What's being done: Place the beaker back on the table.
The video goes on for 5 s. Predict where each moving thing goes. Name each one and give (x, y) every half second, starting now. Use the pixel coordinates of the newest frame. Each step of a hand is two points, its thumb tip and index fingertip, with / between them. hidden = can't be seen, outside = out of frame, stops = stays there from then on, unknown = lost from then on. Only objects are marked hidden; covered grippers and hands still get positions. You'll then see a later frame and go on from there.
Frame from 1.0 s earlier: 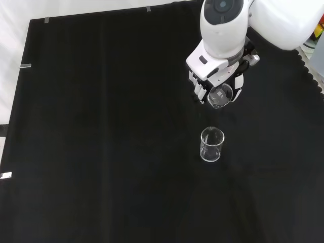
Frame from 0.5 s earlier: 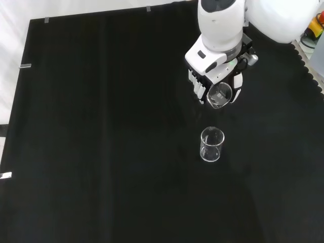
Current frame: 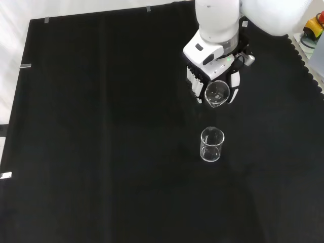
clear glass beaker: (217, 94) (215, 94) (214, 94) (212, 95) (209, 97) (205, 100) (202, 104) (198, 108) (195, 111) (194, 113) (194, 115)
five-fingered robot hand: (229, 103)/(200, 102) (227, 103)/(199, 102) (226, 104)/(198, 103) (224, 105)/(197, 104) (223, 107)/(196, 107) (220, 110)/(193, 110) (217, 113)/(190, 113) (213, 116)/(186, 115) (210, 118)/(183, 118) (209, 121)/(183, 120) (208, 123)/(183, 122)

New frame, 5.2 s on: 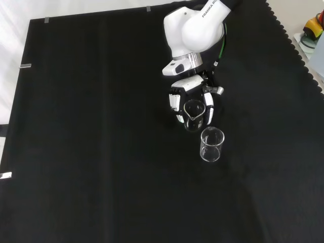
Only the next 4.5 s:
five-fingered robot hand: (208, 124)/(183, 122) (208, 124)/(184, 121) (207, 123)/(184, 121) (205, 122)/(182, 121) (204, 122)/(179, 122) (203, 121)/(175, 121) (205, 119)/(173, 119) (210, 115)/(174, 114) (213, 105)/(177, 103) (215, 97)/(179, 94)

